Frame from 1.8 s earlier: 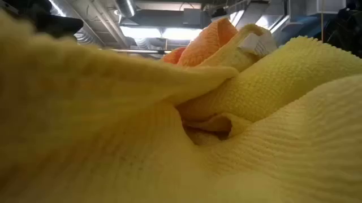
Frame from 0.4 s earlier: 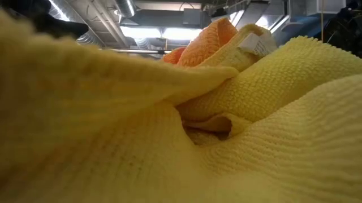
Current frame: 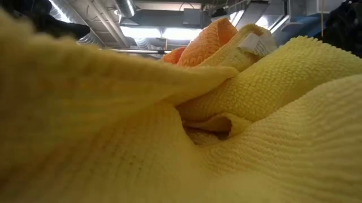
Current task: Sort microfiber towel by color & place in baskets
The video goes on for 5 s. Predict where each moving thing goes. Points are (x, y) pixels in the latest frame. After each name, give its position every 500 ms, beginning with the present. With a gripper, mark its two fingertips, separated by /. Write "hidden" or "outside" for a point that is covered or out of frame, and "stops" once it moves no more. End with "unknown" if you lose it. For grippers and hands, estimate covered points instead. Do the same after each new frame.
teal microfiber towel: hidden hidden hidden hidden hidden hidden hidden hidden (191, 29) (214, 18) (233, 20)
robot's left gripper: (88, 28)/(88, 28) (88, 28)/(88, 28) (88, 28)/(88, 28) (88, 28)/(88, 28) (88, 28)/(88, 28) (88, 28)/(88, 28) (88, 28)/(88, 28) (88, 28)/(88, 28) (87, 28)/(87, 28) (87, 28)/(87, 28) (87, 18)/(87, 18)
robot's right gripper: (295, 50)/(292, 56) (296, 10)/(291, 21) outside outside/(240, 1) (222, 48)/(221, 51) (220, 85)/(219, 84) (222, 103)/(222, 100) (220, 102)/(220, 102) (199, 20)/(199, 20) outside (233, 7)/(233, 7)

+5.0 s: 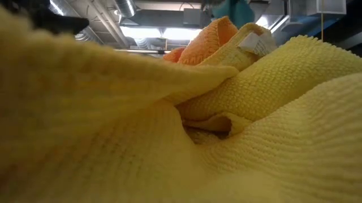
robot's left gripper: (87, 18)/(87, 18) (83, 3)/(83, 3) outside outside outside (177, 18)/(175, 8) (182, 75)/(180, 68) (181, 91)/(179, 86) (182, 79)/(182, 79) (180, 3)/(180, 2) outside
robot's right gripper: (233, 7)/(233, 7) (232, 54)/(232, 54) (241, 76)/(241, 76) (238, 76)/(239, 74) (238, 76)/(239, 74) (238, 76)/(239, 73) (238, 76)/(239, 73) (238, 76)/(239, 73) (238, 76)/(239, 73) (237, 76)/(238, 74) (232, 75)/(233, 73)

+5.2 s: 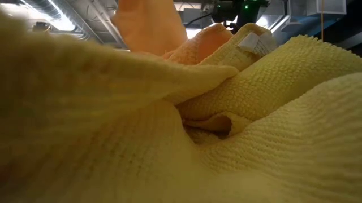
light orange microfiber towel: (149, 27) (118, 28) (103, 33) hidden hidden hidden hidden hidden hidden hidden hidden
robot's left gripper: outside outside (114, 11)/(114, 11) (103, 52)/(103, 52) (107, 72)/(109, 70) (114, 70)/(116, 67) (114, 70)/(117, 67) (116, 69)/(118, 66) (116, 69)/(118, 66) (116, 69)/(118, 66) (114, 60)/(117, 56)
robot's right gripper: (232, 75)/(233, 73) (232, 75)/(233, 73) (234, 71)/(235, 69) (218, 30)/(217, 39) (237, 14)/(225, 30) (266, 65)/(245, 75) (235, 86)/(226, 85) (234, 108)/(227, 105) (246, 121)/(235, 118) (243, 120)/(241, 119) (215, 70)/(215, 70)

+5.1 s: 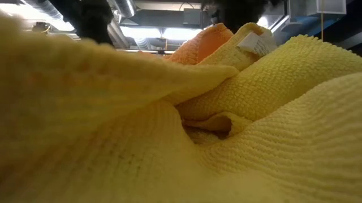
orange microfiber towel: hidden (156, 25) (141, 16) (121, 37) hidden hidden hidden hidden hidden hidden hidden
robot's left gripper: (113, 55)/(116, 51) (121, 18)/(121, 10) outside outside outside outside outside outside outside outside (50, 41)/(41, 19)
robot's right gripper: (206, 52)/(206, 52) outside outside (123, 21)/(123, 21) (114, 51)/(115, 51) (109, 34)/(117, 40) (150, 4)/(152, 15) outside outside (280, 11)/(264, 26) (271, 15)/(257, 30)

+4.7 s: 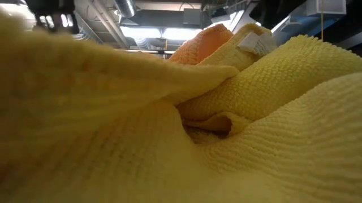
gray towel with teal trim: hidden hidden hidden hidden (85, 34) (127, 28) (137, 27) (139, 27) (139, 27) (140, 28) (133, 29)
pink microfiber towel: hidden hidden hidden hidden (110, 18) (171, 17) (184, 17) stops
robot's left gripper: (50, 5)/outside (57, 56)/(50, 38) (64, 79)/(59, 66) (66, 77)/(66, 76) outside outside outside outside outside outside outside
robot's right gripper: (276, 18)/(261, 32) (271, 15)/(257, 30) (271, 15)/(256, 29) (269, 13)/(255, 28) (265, 9)/(251, 25) (265, 10)/(251, 25) outside outside outside outside outside

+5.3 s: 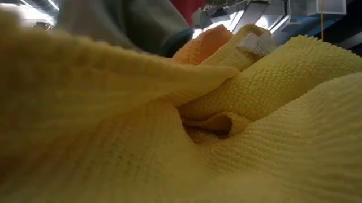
gray towel with teal trim: (122, 30) (114, 30) stops
pink microfiber towel: (182, 20) (178, 27) (178, 34) (174, 55) (174, 55) (174, 55) (174, 55) hidden hidden hidden hidden
robot's right gripper: outside outside outside (166, 32)/(166, 32) (172, 47)/(172, 47) (171, 45)/(172, 48) (176, 51)/(180, 60) (172, 39)/(177, 53) (185, 56)/(192, 67) (169, 39)/(174, 52) outside/(196, 5)

